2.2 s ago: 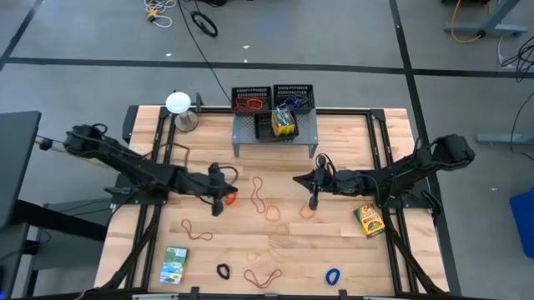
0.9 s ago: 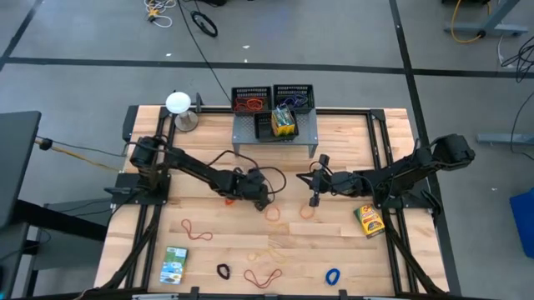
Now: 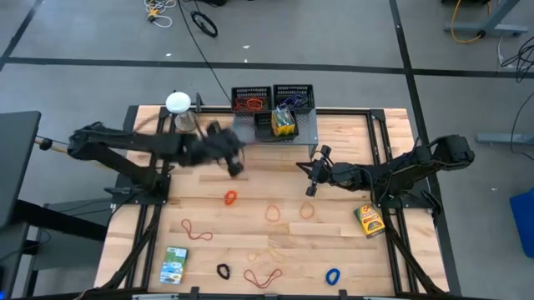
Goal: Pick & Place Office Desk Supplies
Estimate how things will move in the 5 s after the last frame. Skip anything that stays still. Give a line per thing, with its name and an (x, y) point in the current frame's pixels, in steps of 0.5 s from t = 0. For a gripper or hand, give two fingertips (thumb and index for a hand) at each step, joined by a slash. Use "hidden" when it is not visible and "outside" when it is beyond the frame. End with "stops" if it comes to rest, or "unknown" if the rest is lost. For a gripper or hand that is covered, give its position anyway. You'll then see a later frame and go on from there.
long red rubber band: (242, 153) (245, 100) (249, 102) stops
green hair tie: hidden hidden hidden hidden hidden hidden hidden hidden hidden (315, 146) (302, 90)
robot's left gripper: (244, 141)/(244, 141) (248, 87)/(248, 87) (250, 89)/(251, 91) (245, 89)/(249, 97) (253, 151)/(253, 151) (245, 173)/(245, 175) (245, 175)/(245, 176) (245, 175)/(245, 176) (245, 175)/(245, 176) (245, 175)/(245, 176) (245, 169)/(246, 170)
robot's right gripper: (296, 164)/(296, 163) (296, 159)/(297, 159) (296, 159)/(297, 159) (296, 158)/(296, 158) (296, 158)/(296, 157) (296, 175)/(296, 174) (324, 184)/(327, 179) (321, 182)/(322, 176) (318, 181)/(318, 180) (311, 148)/(312, 147) (304, 93)/(304, 92)

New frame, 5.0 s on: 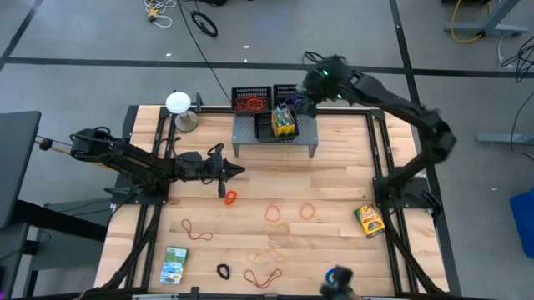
small orange rubber band: (272, 213) (272, 213) (272, 213) (272, 213) (272, 213) (272, 213) (272, 213) (271, 212) (266, 187) (256, 130) (252, 98)
hand on the right: (343, 298)/(349, 292) (339, 289)/(338, 275) (345, 294)/(349, 285) outside outside outside outside outside outside outside outside
robot's left gripper: (245, 169)/(246, 170) (245, 169)/(246, 170) (245, 169)/(245, 170) (245, 171)/(245, 172) (245, 176)/(245, 177) (256, 203)/(256, 203) (269, 218)/(268, 223) (269, 218)/(268, 220) (270, 197)/(270, 197) (251, 121)/(251, 121) (251, 96)/(251, 97)
robot's right gripper: (304, 93)/(304, 92) (296, 96)/(297, 94) (300, 94)/(304, 87) (305, 120)/(305, 119) (299, 164)/(299, 163) (307, 176)/(308, 175) (309, 181)/(309, 181) stops

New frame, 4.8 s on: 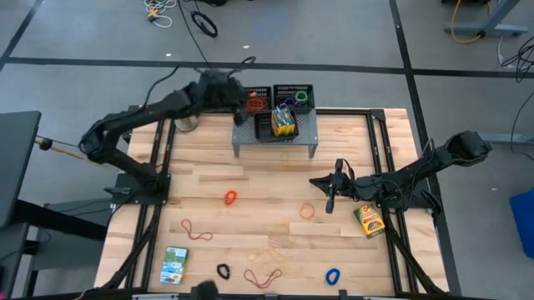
yellow rubber band: (281, 231) (281, 231) (281, 231) (281, 231) (281, 231) (281, 231) (281, 231) (281, 231) (281, 231) (280, 228) (278, 219)
robot's left gripper: (250, 97)/(250, 97) (254, 100)/(255, 102) (252, 101)/(254, 106) (258, 155)/(258, 156) (249, 177)/(249, 178) (255, 190)/(255, 190) (260, 196)/(260, 197) (261, 196)/(261, 196) (261, 196)/(261, 196) (261, 195)/(261, 197) (266, 191)/(265, 198)
robot's right gripper: (309, 181)/(309, 180) (309, 181)/(309, 180) (309, 181)/(309, 180) (309, 181)/(309, 180) (308, 191)/(308, 190) (308, 201)/(308, 200) (295, 216)/(296, 210) (286, 229)/(288, 223) (285, 226)/(286, 224) (285, 220)/(285, 220) (287, 198)/(287, 198)

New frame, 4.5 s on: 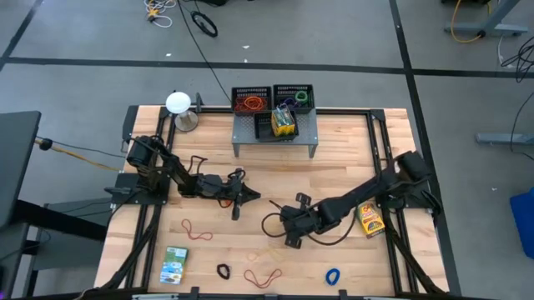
yellow rubber band: (280, 228) (278, 219) (275, 209) (273, 200) (274, 202) (258, 167) (244, 103) (250, 101) stops
robot's left gripper: (261, 195)/(261, 197) (266, 191)/(265, 198) (279, 189)/(278, 203) (280, 191)/(280, 197) (276, 192)/(276, 192) (260, 156)/(260, 156) (250, 92)/(250, 92) (259, 85)/(260, 85) (257, 81)/(259, 86) (255, 95)/(256, 101) (252, 156)/(252, 156)
robot's right gripper: (285, 220)/(285, 220) (287, 198)/(287, 198) (276, 188)/(276, 188) (270, 186)/(270, 186) (274, 182)/(276, 179) (284, 182)/(284, 182) (284, 183)/(284, 183) (284, 183)/(284, 183) (284, 182)/(284, 182) (288, 185)/(288, 185) (288, 199)/(288, 199)

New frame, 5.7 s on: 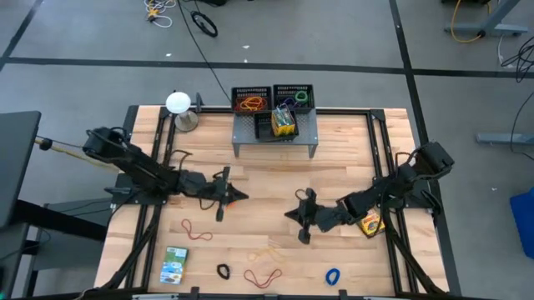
black hair tie: (223, 271) (223, 271) (223, 271) (223, 271) (229, 259) (253, 230) (265, 212) (267, 208) (268, 210) (300, 172) (310, 100)
robot's left gripper: (249, 197)/(249, 198) (244, 230)/(244, 231) (239, 262)/(239, 265) (223, 262)/(223, 270) (225, 256)/(225, 257) (254, 225)/(254, 225) (264, 205)/(264, 205) (265, 204)/(265, 204) (262, 209)/(264, 218) (245, 199)/(246, 207) (245, 194)/(247, 202)
robot's right gripper: (285, 215)/(285, 214) (284, 239)/(284, 238) (286, 236)/(286, 236) (286, 234)/(286, 234) (282, 227)/(283, 227) (280, 222)/(280, 222) (273, 218)/(276, 211) (269, 209)/(271, 205) (271, 211)/(272, 210) (302, 175)/(303, 174) (317, 102)/(318, 101)

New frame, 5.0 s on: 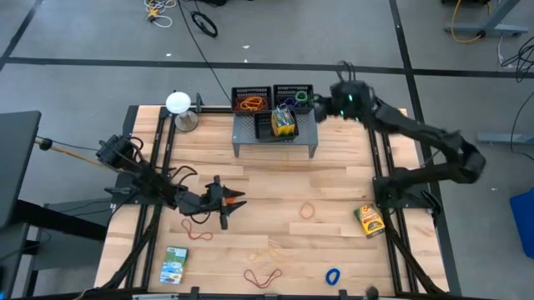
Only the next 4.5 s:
black hair tie: (310, 100) (294, 101) stops
robot's left gripper: (245, 194)/(247, 202) (246, 193)/(248, 200) (247, 196)/(248, 203) (247, 197)/(248, 204) (248, 201)/(248, 209) (248, 206)/(249, 213) (255, 228)/(255, 234) (262, 246)/(262, 253) (265, 248)/(265, 259) (261, 249)/(261, 254)
robot's right gripper: (317, 102)/(318, 101) (298, 95)/(300, 94) (301, 93)/(308, 89) (307, 100)/(312, 95) (301, 155)/(302, 154) (304, 196)/(304, 195) (299, 215)/(299, 215) (295, 211)/(295, 210) stops

